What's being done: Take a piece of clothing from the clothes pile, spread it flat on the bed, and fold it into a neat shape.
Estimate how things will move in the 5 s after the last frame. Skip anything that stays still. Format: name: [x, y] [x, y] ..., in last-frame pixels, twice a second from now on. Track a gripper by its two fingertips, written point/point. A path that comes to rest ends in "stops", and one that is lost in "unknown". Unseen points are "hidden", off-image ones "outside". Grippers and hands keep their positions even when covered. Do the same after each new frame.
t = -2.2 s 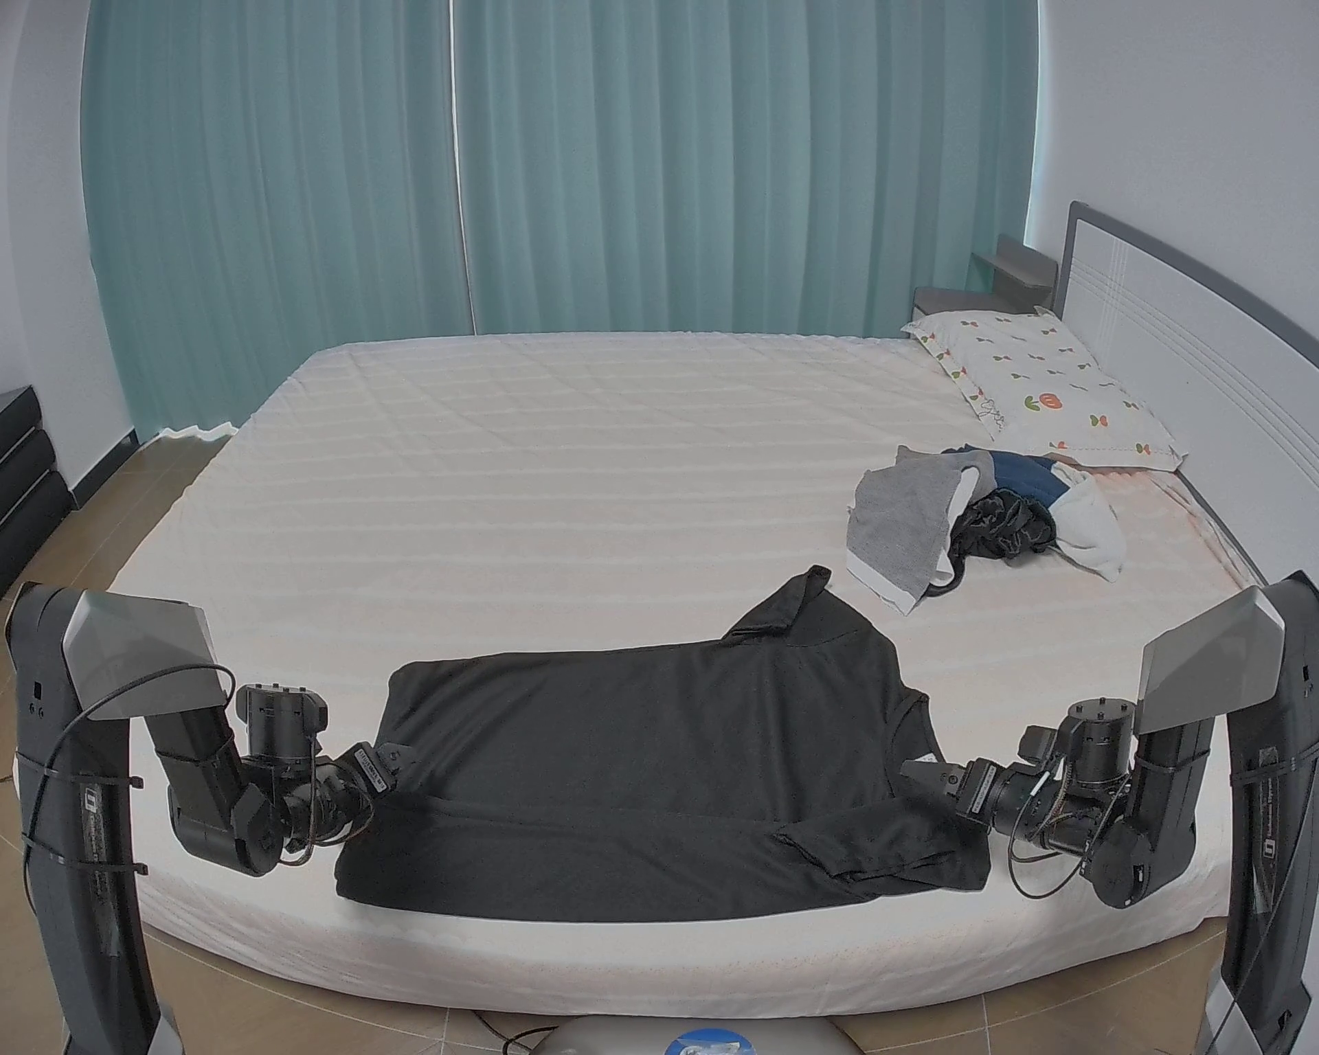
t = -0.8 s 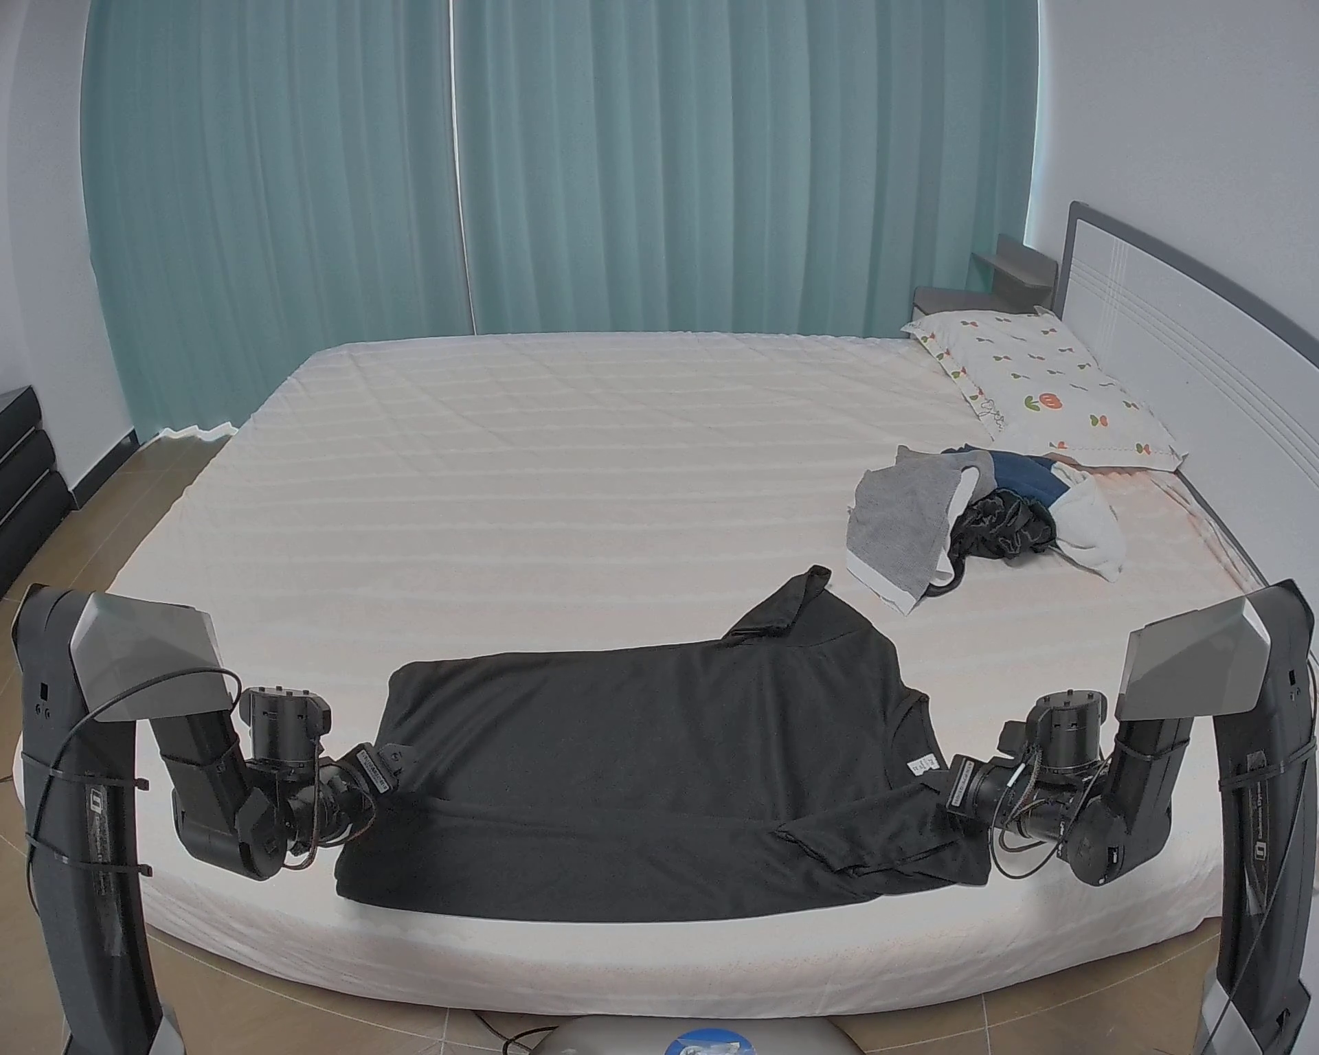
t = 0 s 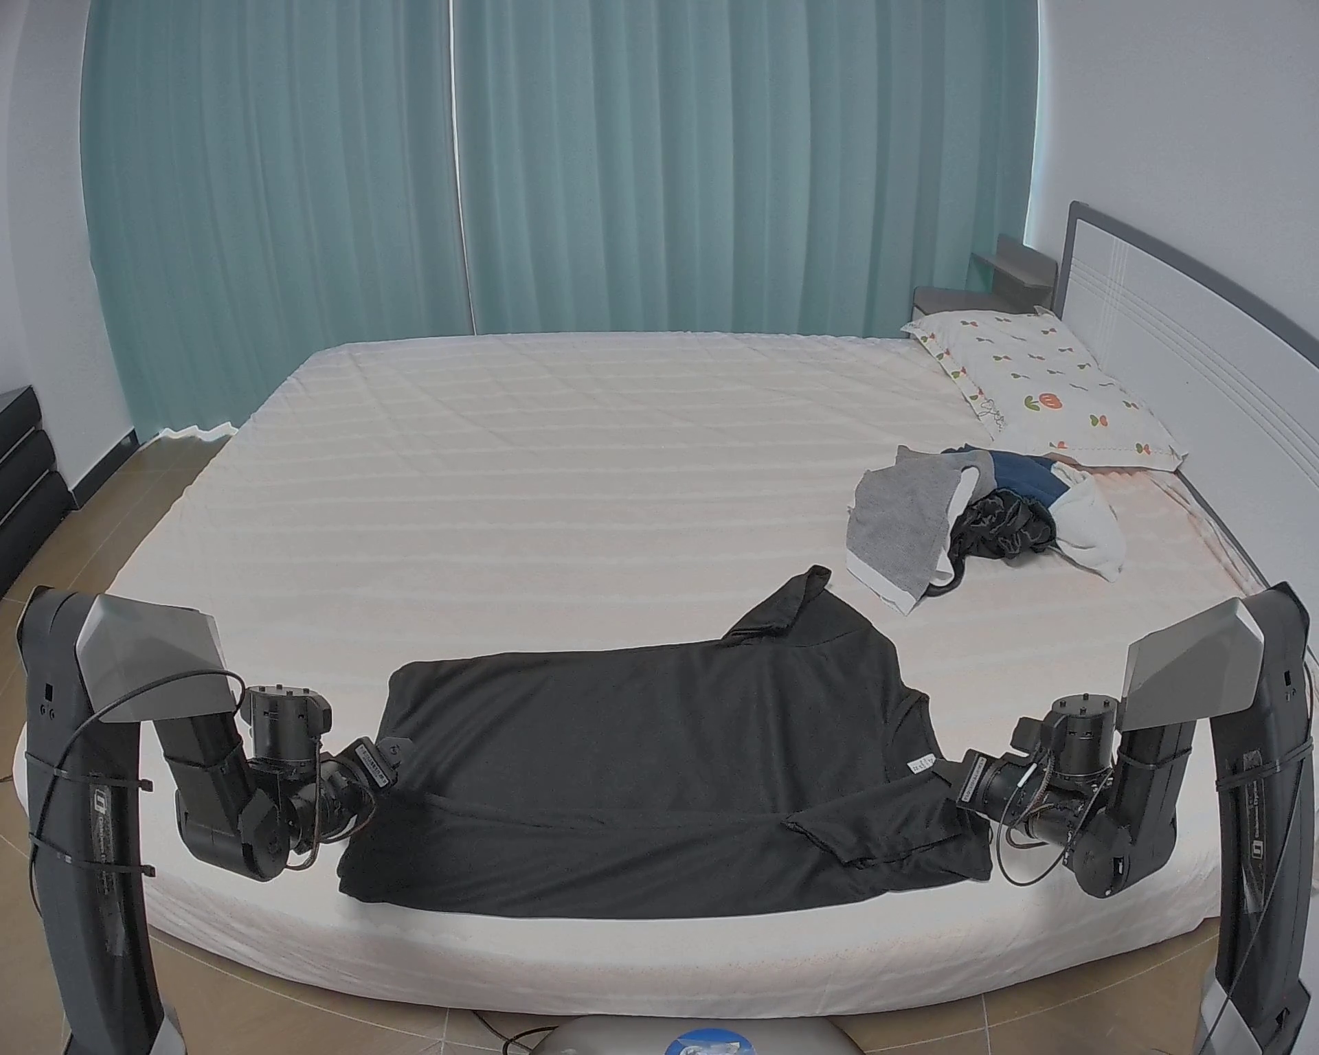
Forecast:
black T-shirt: [676, 769] [676, 769] [676, 769] [676, 770] [676, 774] [676, 777] [678, 795] stops
robot's left gripper: [349, 790]/[409, 746] [359, 783]/[411, 748] [355, 776]/[358, 774] [350, 780]/[356, 777] [320, 795]/[385, 757] [318, 783]/[378, 736] [321, 773]/[379, 726] [329, 722]/[385, 670] [365, 697]/[422, 649] [373, 712]/[429, 665] [393, 680]/[396, 677]
robot's right gripper: [939, 758]/[942, 759] [936, 763]/[939, 764] [936, 763]/[939, 764] [937, 764]/[940, 764] [916, 744]/[972, 765] [945, 705]/[993, 740] [937, 718]/[984, 752] [941, 704]/[979, 751] stops

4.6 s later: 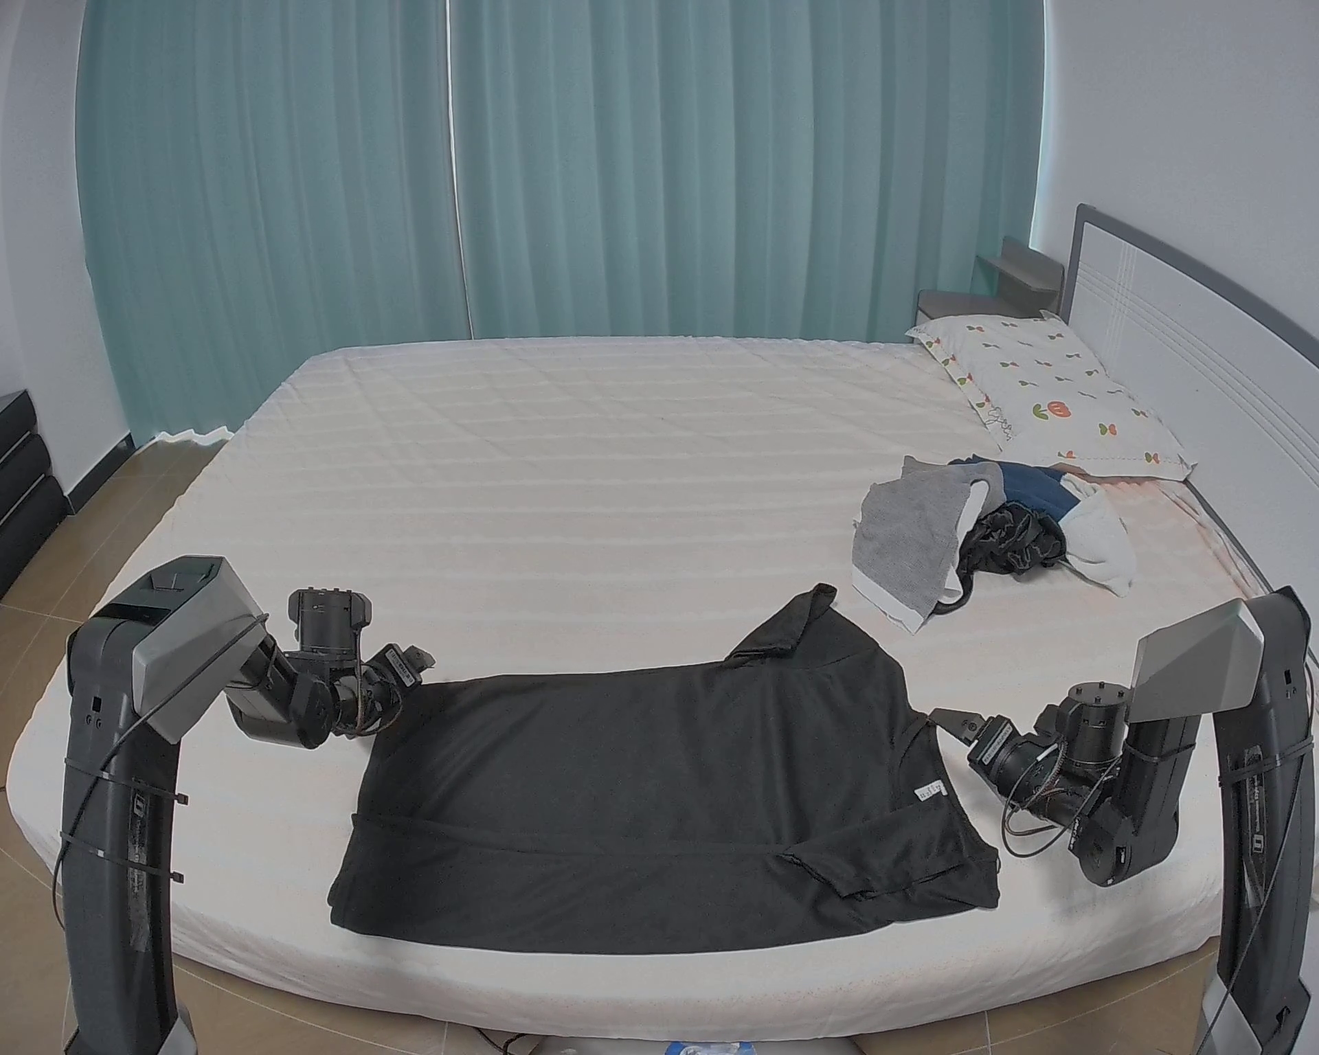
black T-shirt: [678, 797] [678, 797] [678, 797] [678, 797] [678, 797] [678, 797] [674, 795] [668, 792] [664, 796] [663, 810] [666, 827]
robot's left gripper: [374, 706]/[429, 661] [389, 674]/[392, 671] [380, 676]/[382, 673] [377, 680]/[379, 677] [376, 682]/[379, 679] [376, 682]/[379, 679] [374, 676]/[377, 673] [357, 658]/[359, 655] [352, 660]/[354, 657] [338, 661]/[341, 658] [343, 715]/[347, 714]
robot's right gripper: [937, 708]/[975, 755] [936, 709]/[975, 756] [905, 688]/[955, 722] [867, 639]/[925, 669] [851, 620]/[909, 649] [865, 630]/[885, 642] [885, 622]/[888, 624] [900, 604]/[903, 606] [916, 621]/[919, 623] [932, 655]/[935, 657] [951, 734]/[954, 735]

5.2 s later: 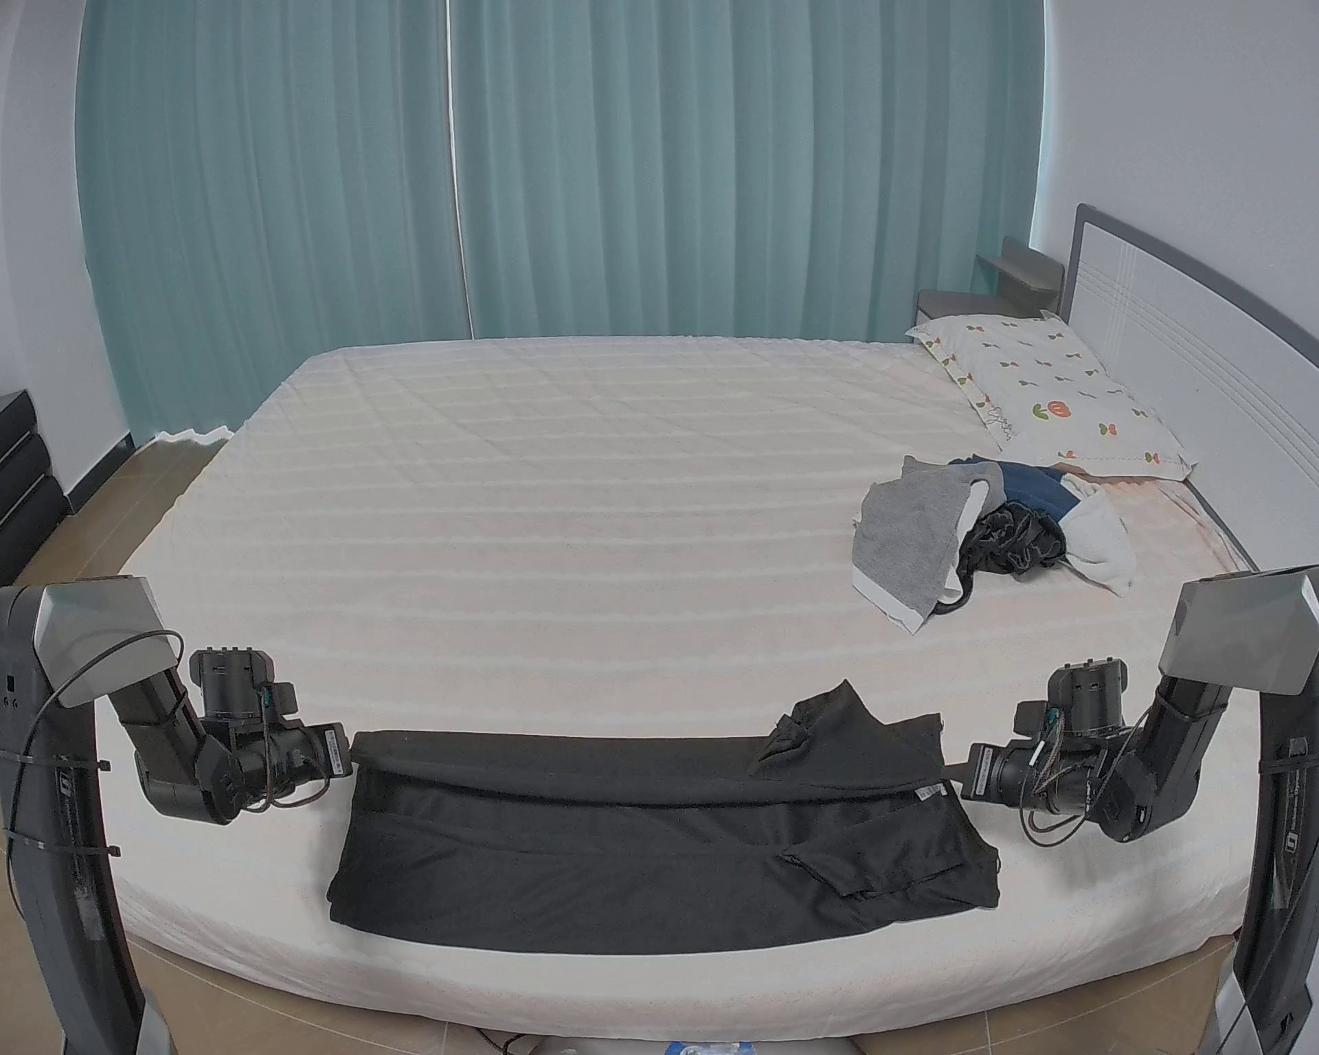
robot's left gripper: [341, 741]/[345, 740] [343, 778]/[348, 778] [312, 778]/[380, 778] [332, 749]/[385, 706] [344, 745]/[404, 711] [371, 734]/[379, 730] [372, 732]/[375, 730] [371, 731]/[374, 729] [367, 724]/[370, 722] stops
robot's right gripper: [948, 764]/[951, 765] [941, 789]/[945, 790] [915, 744]/[972, 770] [911, 713]/[959, 757] [903, 722]/[952, 765] [904, 711]/[952, 754] [892, 705]/[932, 738] [925, 720]/[928, 722] [936, 713]/[938, 715] [944, 704]/[947, 706] [932, 697]/[960, 723]

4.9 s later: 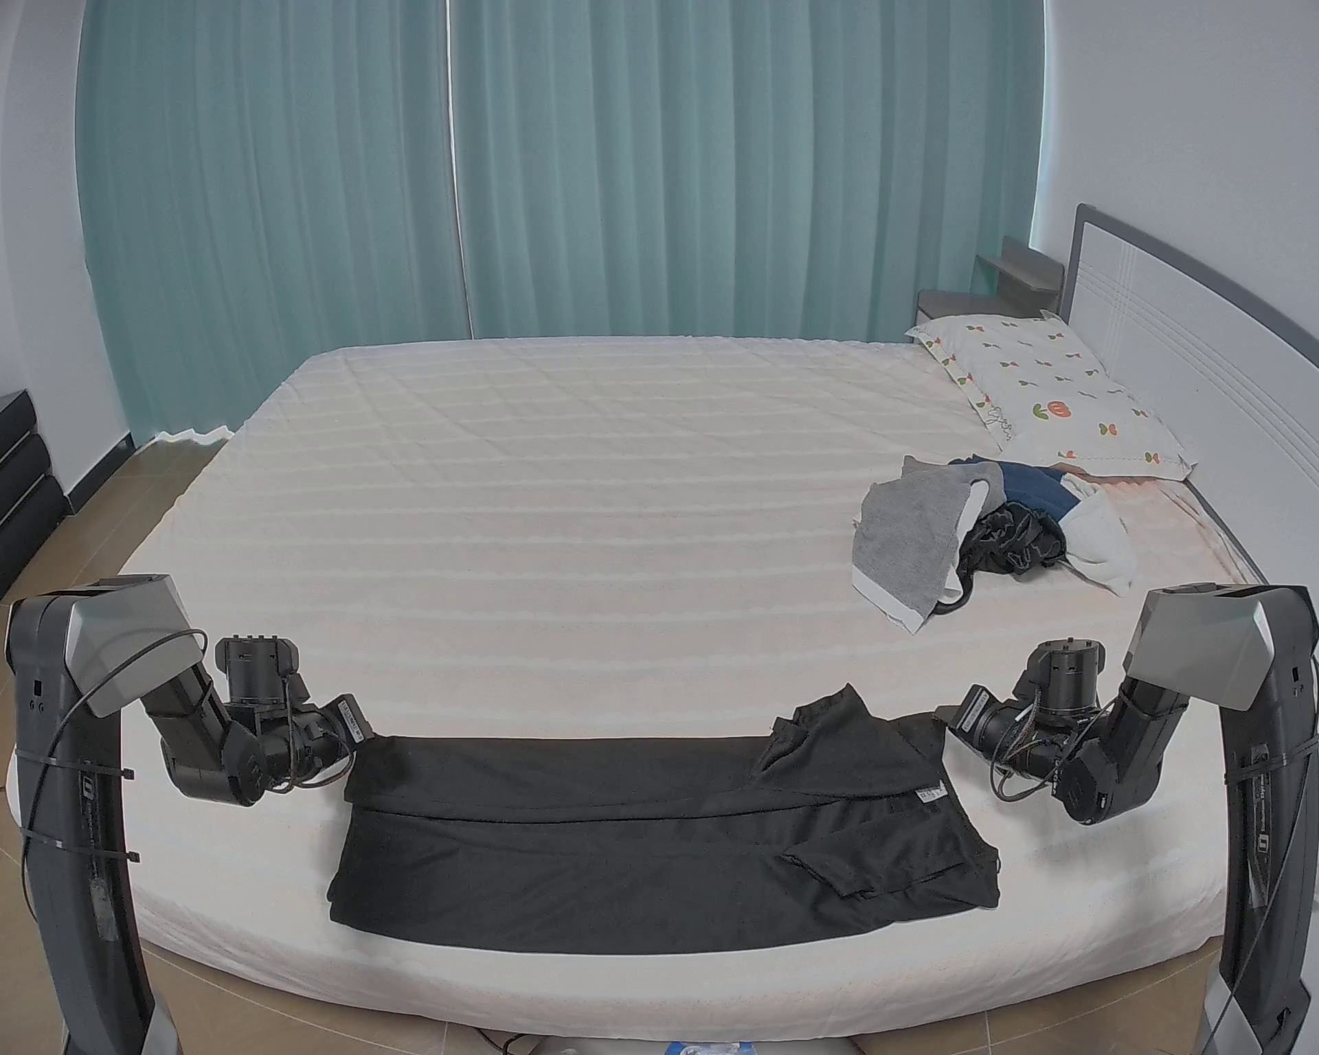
black T-shirt: [668, 835] [668, 835] [667, 830] [666, 808] stops
robot's left gripper: [365, 728]/[368, 725] [323, 706]/[378, 662] [322, 740]/[378, 690] [355, 799]/[404, 732] [366, 815]/[416, 751] stops
robot's right gripper: [941, 706]/[952, 715] [930, 670]/[980, 713] [940, 711]/[996, 758] [881, 782]/[938, 831] [863, 803]/[921, 849] [853, 810]/[913, 854] [842, 816]/[905, 854] [880, 834]/[883, 836] [873, 840]/[877, 842] [852, 834]/[913, 868] [902, 789]/[964, 830]

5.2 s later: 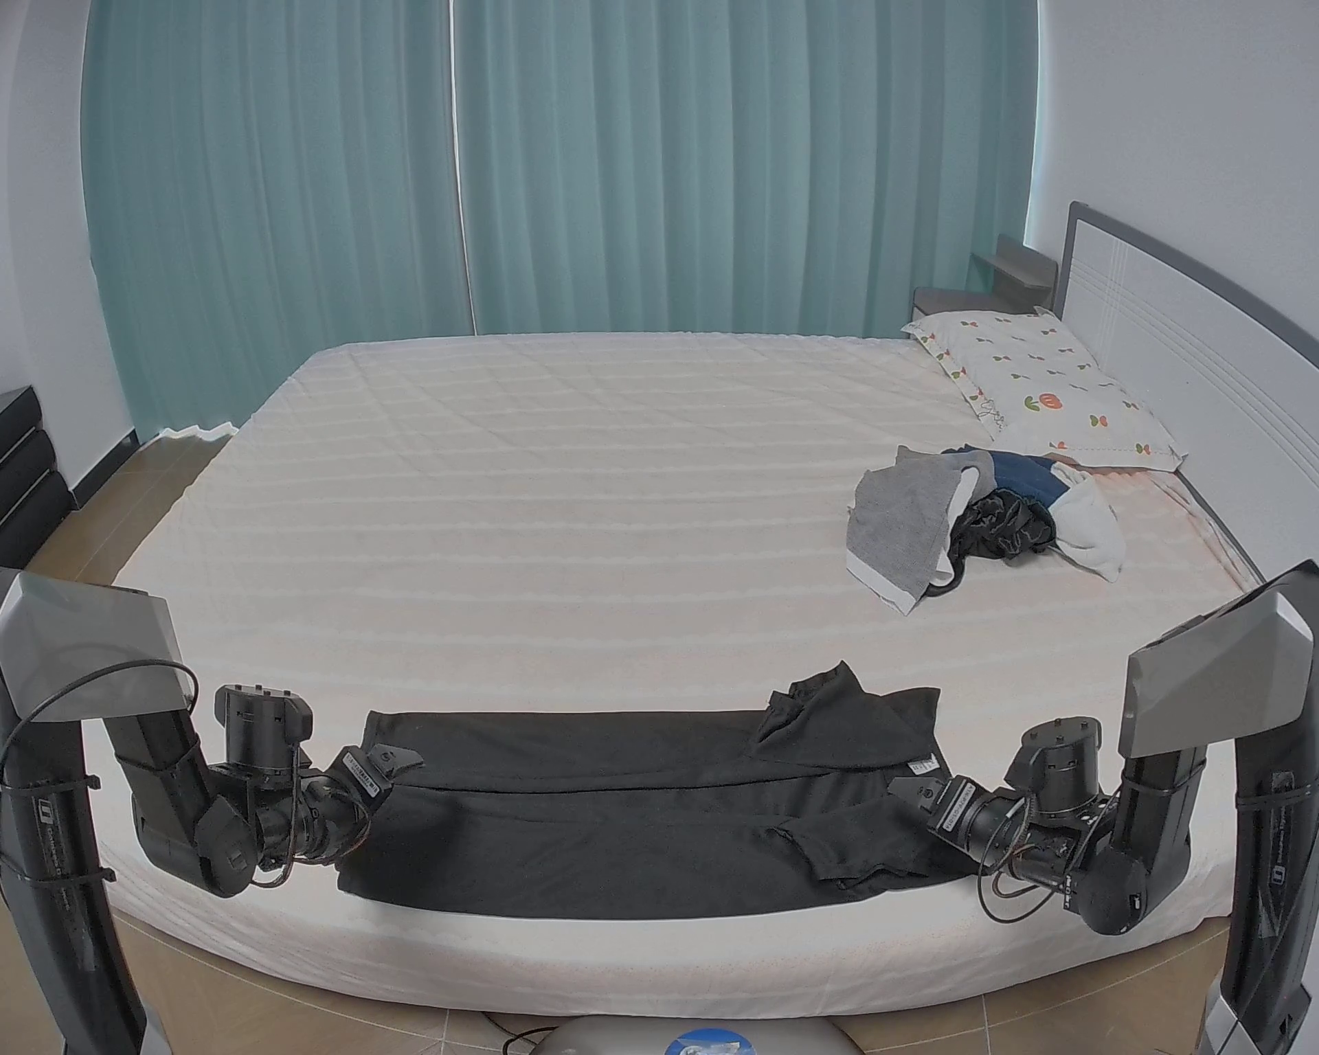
black T-shirt: [666, 804] [666, 804] [666, 804] [666, 804] [667, 818] [669, 837] stops
robot's left gripper: [368, 822]/[418, 759] [368, 822]/[418, 760] [368, 822]/[418, 760] [368, 820]/[419, 758] [360, 805]/[411, 741] [360, 798]/[420, 750] [357, 830]/[425, 793] [377, 834]/[387, 830] [361, 838]/[365, 836] stops
robot's right gripper: [898, 779]/[959, 819] [911, 806]/[938, 822] [941, 822]/[945, 824] [918, 776]/[977, 812] [956, 747]/[1000, 796] [949, 765]/[995, 812] [945, 773]/[992, 819] [945, 773]/[992, 819] [937, 775]/[989, 816] [908, 782]/[966, 810] [892, 824]/[946, 836]

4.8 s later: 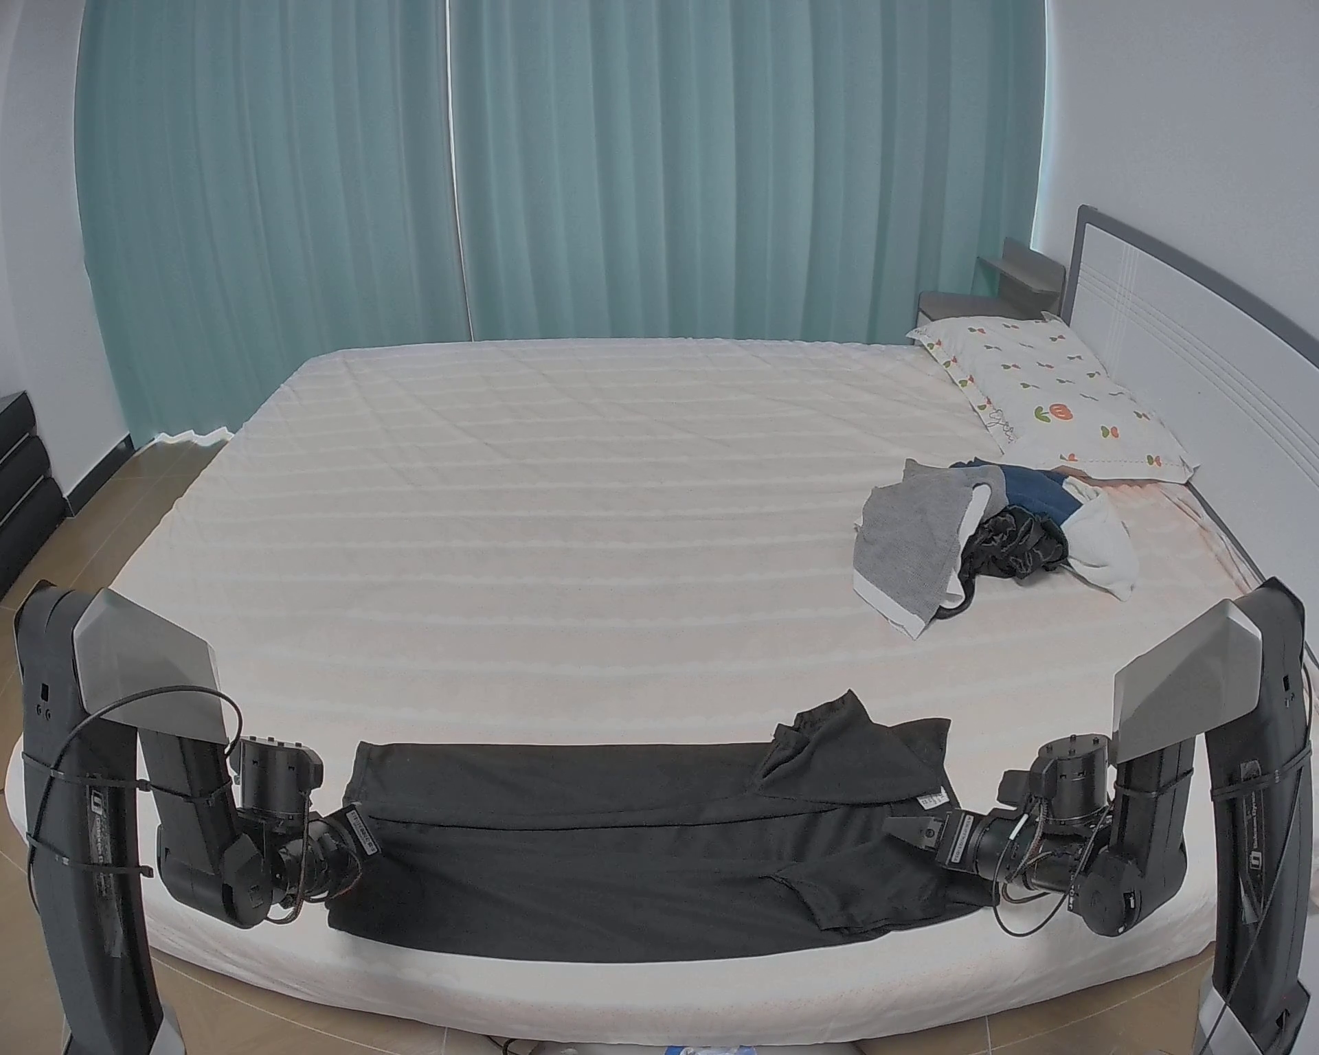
robot's left gripper: [358, 835]/[362, 833] [359, 833]/[363, 831] [358, 828]/[362, 826] [358, 817]/[362, 815] [362, 817]/[366, 814] [335, 834]/[403, 800] [330, 816]/[385, 765] stops
robot's right gripper: [891, 815]/[952, 831] [927, 817]/[930, 818] [941, 789]/[944, 790] [934, 788]/[937, 789] [928, 796]/[932, 798] [909, 755]/[967, 778] [898, 721]/[958, 746] [857, 709]/[920, 732] [883, 735]/[889, 737] [911, 751]/[915, 752] [920, 779]/[924, 780]

